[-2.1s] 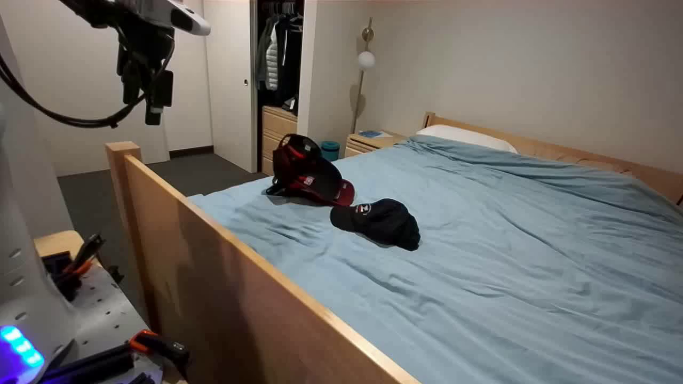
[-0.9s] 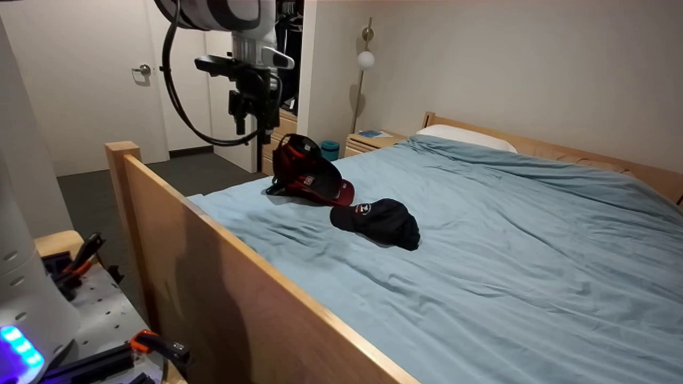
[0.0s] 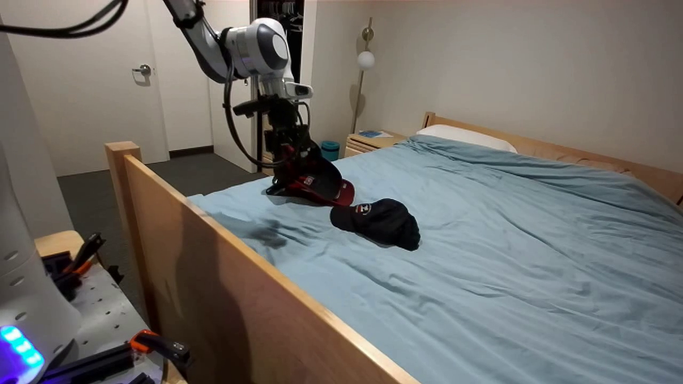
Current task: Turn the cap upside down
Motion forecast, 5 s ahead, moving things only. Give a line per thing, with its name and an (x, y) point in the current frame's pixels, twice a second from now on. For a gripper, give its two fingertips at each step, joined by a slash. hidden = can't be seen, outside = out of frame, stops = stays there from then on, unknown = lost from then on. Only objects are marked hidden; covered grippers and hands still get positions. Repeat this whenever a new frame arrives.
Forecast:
black baseball cap with logo: (372, 220) (372, 220) (372, 220) (372, 220) (372, 220) (372, 220) (372, 220) (374, 220) (376, 221) (376, 217) (364, 205)
gripper: (303, 166)/(282, 167) (310, 173)/(289, 173) (311, 183)/(291, 182) (327, 191)/(306, 196) (333, 193)/(312, 199) (342, 203)/(323, 211) (346, 206)/(328, 212) (355, 204)/(338, 211) (354, 209)/(344, 212) (358, 200)/(355, 201) (360, 175)/(359, 175)

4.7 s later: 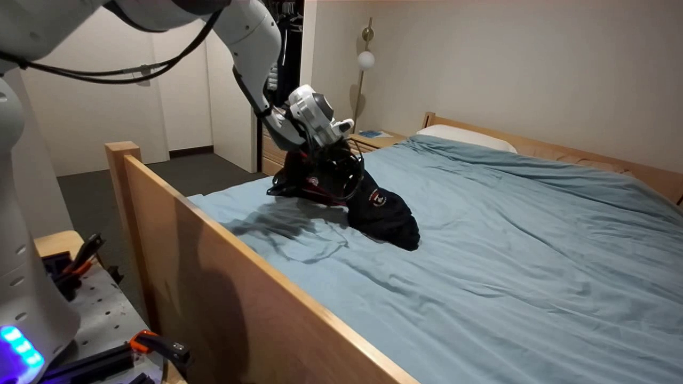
black baseball cap with logo: (376, 209) (353, 201) (319, 188) (290, 186) (297, 208) (317, 217) (350, 223) (360, 225) (364, 228) (368, 240) (370, 244)
gripper: (364, 186)/(363, 186) (351, 173)/(349, 173) (313, 160)/(311, 159) (290, 166)/(288, 164) (308, 205)/(306, 204) (334, 214)/(333, 212) (371, 215)/(370, 213) (381, 216)/(373, 209) (392, 204)/(375, 191) (423, 180)/(401, 170) (347, 162)/(329, 152)

